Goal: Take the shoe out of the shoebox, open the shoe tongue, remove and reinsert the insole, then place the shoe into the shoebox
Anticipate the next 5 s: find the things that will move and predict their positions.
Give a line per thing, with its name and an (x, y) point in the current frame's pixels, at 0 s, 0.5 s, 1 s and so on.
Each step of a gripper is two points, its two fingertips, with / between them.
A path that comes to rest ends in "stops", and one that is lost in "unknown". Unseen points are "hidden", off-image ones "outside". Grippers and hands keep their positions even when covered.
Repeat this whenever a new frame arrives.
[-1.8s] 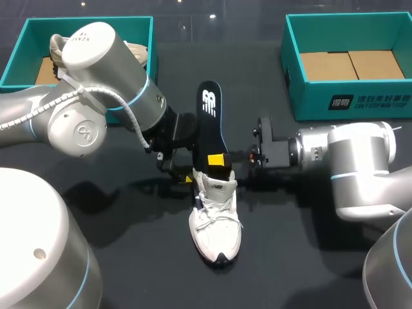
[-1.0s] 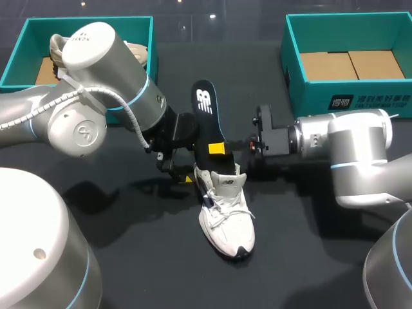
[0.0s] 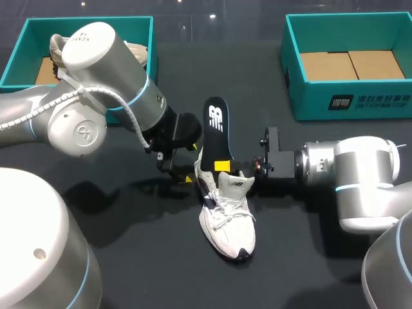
black insole with white logo: (219, 156) (217, 159) (218, 157) (218, 155) (220, 166) (219, 172) (218, 171) (221, 174) (220, 180) (220, 179) (221, 185)
robot's right gripper: (214, 167)/(215, 167) (210, 172)/(211, 170) (207, 164)/(208, 162) (207, 154)/(207, 153) (211, 167)/(211, 167) (209, 172)/(208, 171) (206, 162)/(206, 161) (210, 162)/(210, 162) (209, 169)/(208, 169) (207, 156)/(207, 156) (208, 163)/(208, 163)

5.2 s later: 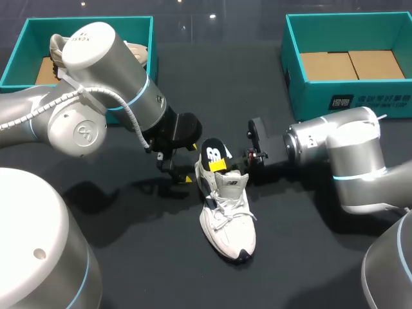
black insole with white logo: (222, 190) (223, 193) (223, 197) (223, 196) (223, 196) (224, 201) stops
robot's left gripper: (192, 152)/(188, 181) (192, 152)/(188, 181) (192, 152)/(188, 181) (192, 152)/(188, 181) (192, 152)/(188, 181) (192, 152)/(188, 181) (191, 151)/(187, 180) (186, 148)/(183, 177) (173, 141)/(172, 171) (154, 129)/(151, 159) (130, 122)/(120, 151)
robot's right gripper: (210, 169)/(210, 169) (207, 160)/(207, 159) (207, 160)/(207, 160) (205, 164)/(205, 164) (205, 152)/(205, 152) (208, 165)/(209, 165) (210, 163)/(211, 161) (207, 155)/(209, 153) (219, 144)/(223, 143) (234, 129)/(242, 130) (241, 122)/(241, 122)

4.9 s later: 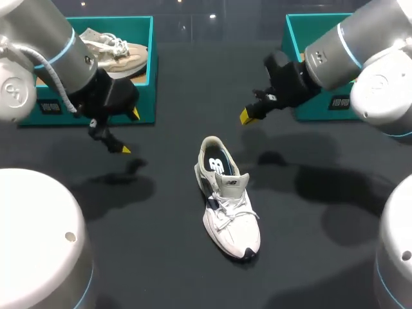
robot's left gripper: (135, 122)/(128, 152) (125, 117)/(114, 147) (112, 111)/(94, 139) stops
robot's right gripper: (241, 121)/(242, 122) (241, 120)/(241, 120) (232, 141)/(232, 141) (224, 153)/(224, 153) (217, 158)/(218, 158) (225, 167)/(225, 167) (223, 171)/(223, 171) (227, 175)/(227, 175) (222, 174)/(222, 174) (223, 174)/(223, 174) (226, 179)/(226, 179)

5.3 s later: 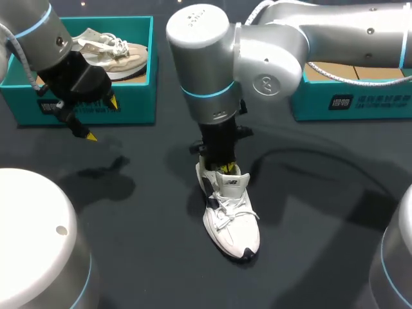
robot's right gripper: (226, 170)/(226, 170) (226, 179)/(237, 175) (208, 189)/(240, 178) (209, 187)/(243, 174) (216, 192)/(252, 182) (222, 207)/(260, 200) (230, 216)/(257, 212) (229, 201)/(241, 198) (225, 190)/(235, 187) (224, 183)/(232, 179) (223, 177)/(230, 174)

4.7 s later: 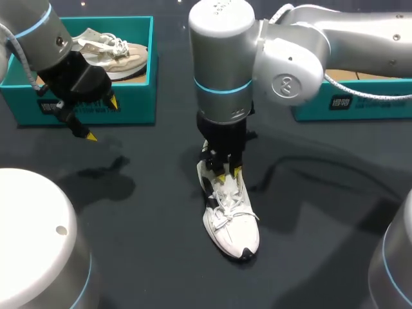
white sneaker: (227, 202) (227, 202) (227, 202) (227, 202) (227, 202) (227, 202) (228, 202) (235, 197) (246, 182) (263, 165) (294, 123)
robot's right gripper: (223, 180)/(230, 177) (221, 172)/(229, 167) (221, 162)/(231, 140) (218, 162)/(214, 134) (215, 157)/(207, 130) (216, 162)/(207, 136) (217, 165)/(211, 146) (215, 158)/(214, 154) (230, 140)/(229, 136) (252, 112)/(251, 107) (276, 81)/(275, 76)

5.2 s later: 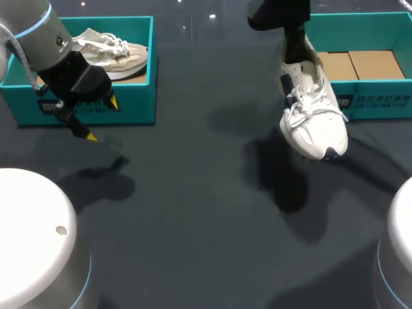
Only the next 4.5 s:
white sneaker: (312, 98) (326, 86) (379, 39) (377, 24) (391, 32) (405, 39) (399, 30) (389, 19) (386, 21) (377, 35)
robot's right gripper: (295, 54)/(294, 49) (310, 45)/(309, 40) (357, 4)/outside outside outside outside outside outside outside outside

